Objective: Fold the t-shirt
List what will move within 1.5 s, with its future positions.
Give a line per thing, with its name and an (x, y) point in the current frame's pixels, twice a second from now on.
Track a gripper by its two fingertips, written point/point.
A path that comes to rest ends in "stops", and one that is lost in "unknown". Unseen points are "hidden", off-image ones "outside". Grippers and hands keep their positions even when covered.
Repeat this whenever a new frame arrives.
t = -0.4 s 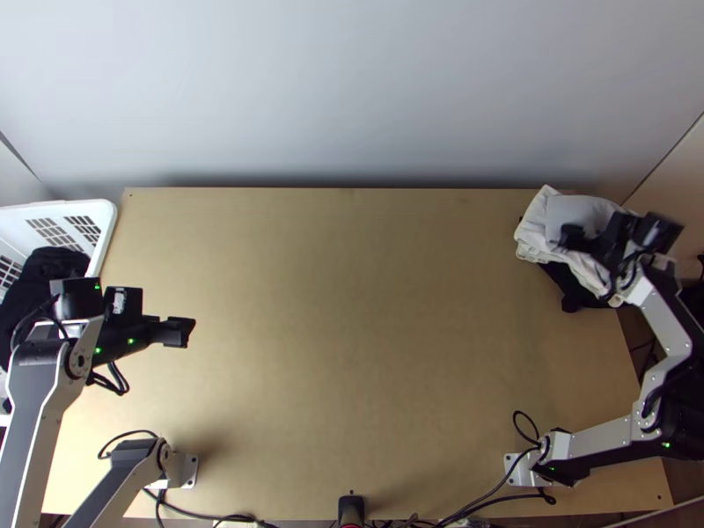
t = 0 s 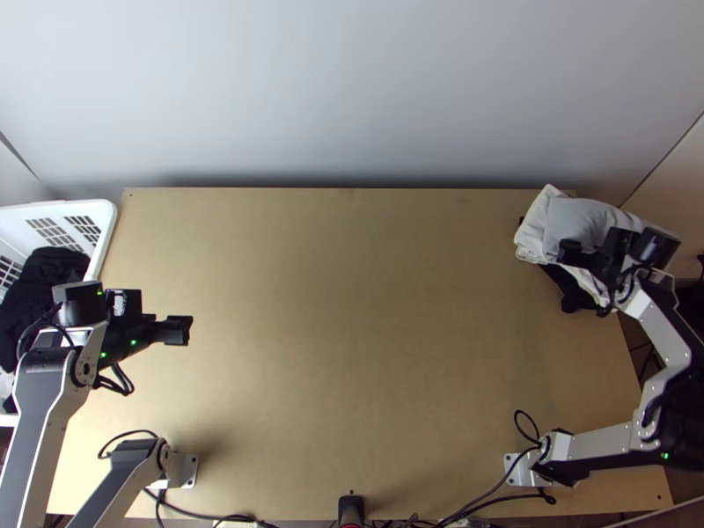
robot's left gripper: (155, 318)/(193, 320) (145, 309)/(186, 310) (110, 330)/(157, 328) (105, 348)/(150, 340)
robot's right gripper: (561, 241)/(597, 248) (550, 223)/(592, 226) (511, 278)/(556, 276) (509, 321)/(553, 319)

